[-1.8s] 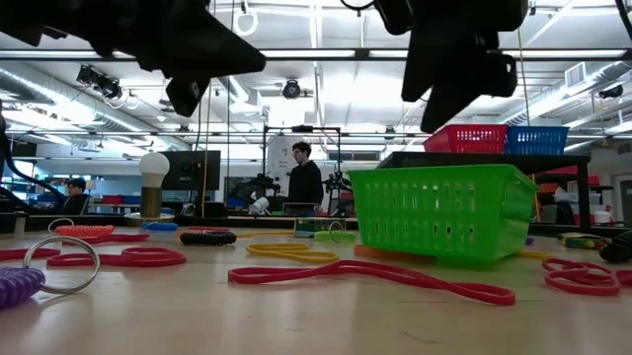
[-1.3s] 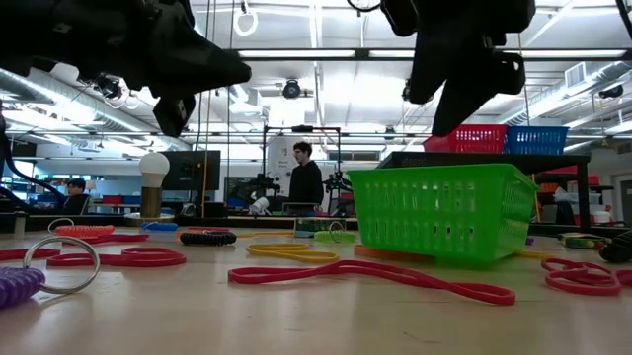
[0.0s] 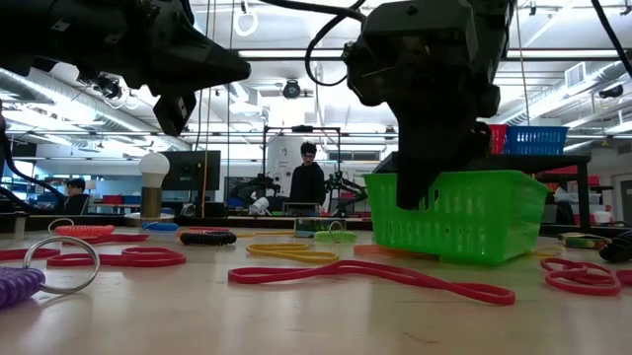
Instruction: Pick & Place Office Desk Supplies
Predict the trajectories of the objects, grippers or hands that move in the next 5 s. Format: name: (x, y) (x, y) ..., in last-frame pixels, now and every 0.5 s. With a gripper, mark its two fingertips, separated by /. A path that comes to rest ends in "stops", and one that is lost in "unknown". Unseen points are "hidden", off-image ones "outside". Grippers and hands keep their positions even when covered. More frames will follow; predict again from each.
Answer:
green plastic basket: (455, 216) (423, 147) (391, 79) (373, 47) (373, 72) (374, 97) (384, 107) (400, 108) (416, 108) (405, 115) (403, 129)
robot's right gripper: (403, 210)/(411, 215) (423, 157)/(423, 158) (382, 18)/(381, 19) (373, 44)/(372, 44) (373, 95)/(373, 95) (377, 103)/(377, 103) (386, 79)/(386, 79) (401, 70)/(401, 70) (421, 101)/(420, 101) (401, 103)/(401, 103) (400, 117)/(400, 117)

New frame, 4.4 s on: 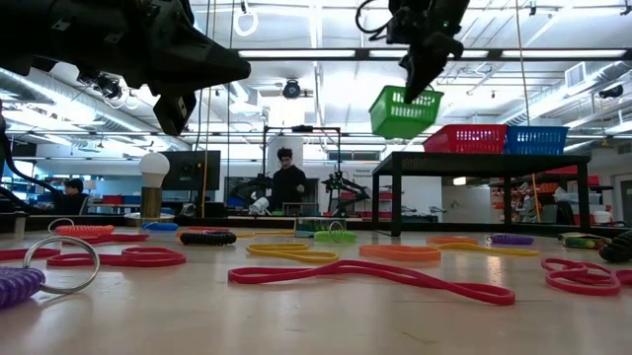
green plastic basket: (406, 112) (402, 126) (408, 138) stops
robot's left gripper: (250, 73)/(249, 71) (249, 73)/(249, 71) (250, 73)/(249, 71) (249, 73)/(249, 71) (250, 73)/(249, 71) (249, 73)/(249, 71) (250, 73)/(249, 71) (250, 74)/(249, 71) (255, 78)/(255, 76) (256, 79)/(256, 77) (261, 80)/(261, 78)
robot's right gripper: (405, 102)/(405, 102) (400, 117)/(400, 117) (408, 133)/(407, 133) (404, 133)/(403, 134) (404, 134)/(403, 134) (406, 134)/(405, 134) (408, 134)/(404, 134) (408, 121)/(403, 121) (416, 82)/(412, 81) (414, 35)/(414, 36) (396, 31)/(396, 32)

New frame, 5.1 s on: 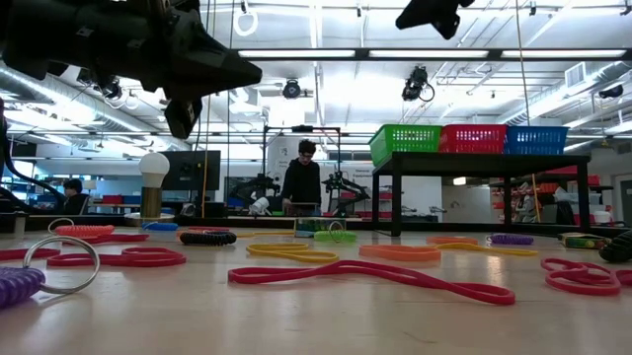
robot's left gripper: (261, 78)/(261, 76) (264, 65)/(265, 63) (280, 41)/(280, 39) outside (327, 52)/(327, 51) (317, 70)/(318, 69) (317, 71)/(317, 70) (317, 70)/(317, 69) (317, 70)/(317, 69) (312, 67)/(312, 67) (307, 61)/(307, 61)
robot's right gripper: (398, 25)/(398, 26) (399, 5)/(399, 5) (399, 2)/(399, 2) (404, 35)/(404, 35) (431, 58)/(431, 58) (416, 117)/(416, 117) (423, 124)/(423, 124) (411, 116)/(411, 116) (422, 133)/(422, 133) (418, 113)/(418, 113) (396, 44)/(396, 44)

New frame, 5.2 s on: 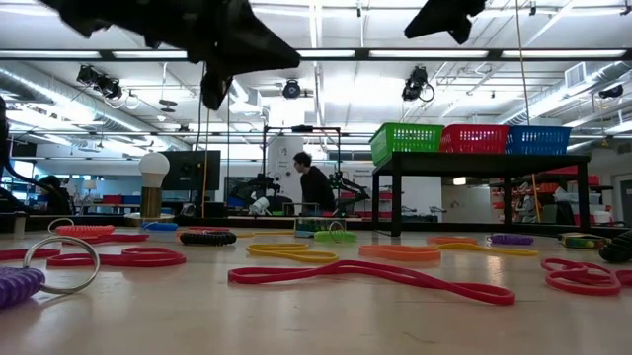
robot's left gripper: (298, 62)/(298, 62) (294, 84)/(294, 83) (248, 148)/(250, 141) (244, 145)/(247, 137) (212, 144)/(214, 135) (168, 162)/(165, 145) (164, 166)/(153, 150) (159, 183)/(148, 166) (179, 168)/(176, 161) (177, 185)/(177, 185) (165, 197)/(164, 196)
robot's right gripper: (407, 36)/(407, 36) (440, 22)/(440, 24) (471, 77)/(470, 79) (476, 145)/(475, 145) (466, 154)/(466, 155) (455, 149)/(455, 149) (455, 149)/(454, 149) (455, 149)/(455, 150) (455, 149)/(454, 149) stops

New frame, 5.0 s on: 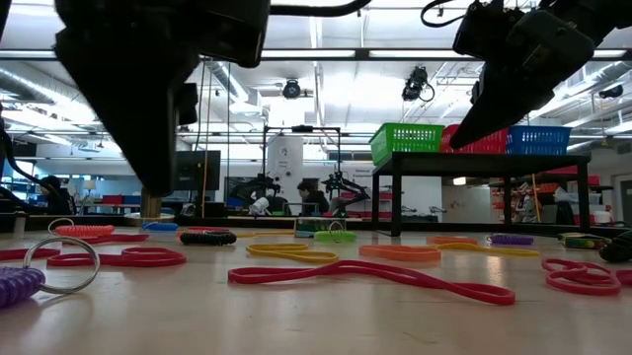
red rubber band: (120, 257) (120, 257) (165, 227) (218, 169) (267, 121) (302, 99) (311, 88) (337, 72) (415, 59) (460, 84) (468, 115)
robot's left gripper: (165, 197)/(164, 196) (170, 248)/(161, 249) (184, 226)/(184, 226) (251, 117)/(251, 117) (285, 98)/(285, 98) (306, 68)/(306, 68) (311, 54)/(311, 54) (279, 57)/(279, 39) (299, 32)/(299, 31) (277, 60)/(277, 59) (277, 60)/(277, 59)
robot's right gripper: (451, 147)/(450, 147) (449, 147)/(449, 147) (450, 147)/(449, 148) (448, 142)/(447, 143) (399, 76)/(396, 91) (320, 76)/(322, 85) (311, 80)/(311, 83) (342, 63)/(342, 63) (419, 44)/(419, 44) (468, 67)/(469, 67) (465, 114)/(466, 114)

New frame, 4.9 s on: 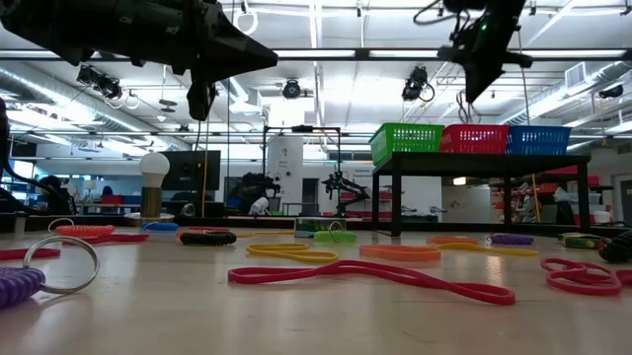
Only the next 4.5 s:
red rubber band: (467, 109) (469, 136) hidden hidden hidden hidden hidden hidden hidden hidden
robot's left gripper: (277, 60)/(277, 59) (277, 60)/(277, 59) (277, 60)/(277, 58) (277, 60)/(277, 58) (279, 49)/(279, 48) (264, 72)/(264, 71) (268, 80)/(268, 79) stops
robot's right gripper: (468, 103)/(468, 103) (460, 136)/(461, 136) (454, 142)/(470, 141) (456, 105)/(470, 107) (443, 65)/(444, 66) (474, 82)/(474, 85) (499, 169)/(518, 181) (510, 217)/(529, 222) (510, 244)/(527, 246) (512, 241)/(516, 242)

